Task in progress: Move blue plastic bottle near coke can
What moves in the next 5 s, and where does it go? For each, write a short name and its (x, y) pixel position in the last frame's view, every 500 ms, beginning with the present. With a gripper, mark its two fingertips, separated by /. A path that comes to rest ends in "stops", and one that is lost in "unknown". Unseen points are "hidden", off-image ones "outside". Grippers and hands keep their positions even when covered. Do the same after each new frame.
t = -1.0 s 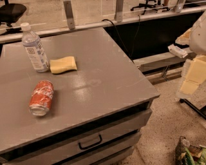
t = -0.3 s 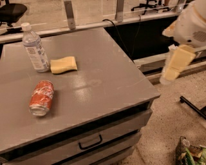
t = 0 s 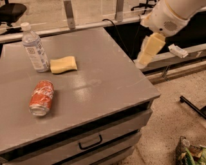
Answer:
clear blue plastic bottle: (36, 50) (36, 50) (36, 50) (36, 50) (36, 50) (36, 50) (36, 50) (35, 50) (32, 48) (41, 43) (51, 39)
robot gripper: (139, 67)/(141, 24) (118, 58)/(123, 19) (113, 57)/(117, 18) (94, 52)/(96, 15) (70, 49)/(70, 15) (54, 54)/(54, 21) (40, 58)/(40, 28) (34, 57)/(32, 37) (30, 54)/(28, 43) (40, 51)/(38, 39) (50, 47)/(48, 35)

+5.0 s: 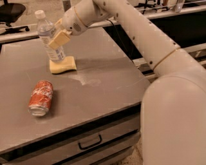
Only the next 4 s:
clear blue plastic bottle: (51, 39) (57, 45) (59, 49) (58, 52) (56, 53) (52, 61) (51, 70) (56, 75) (58, 78)
red coke can: (42, 98) (42, 98) (42, 98) (42, 98) (42, 98) (40, 98) (34, 99) (32, 99) (34, 99)
robot gripper: (50, 47)/(48, 35) (58, 53)/(56, 40) (61, 58)/(57, 43) (62, 61)/(56, 45) (60, 63)/(55, 47) (57, 71)/(51, 53) (57, 78)/(50, 61) (63, 84)/(53, 61) (69, 91)/(51, 54)

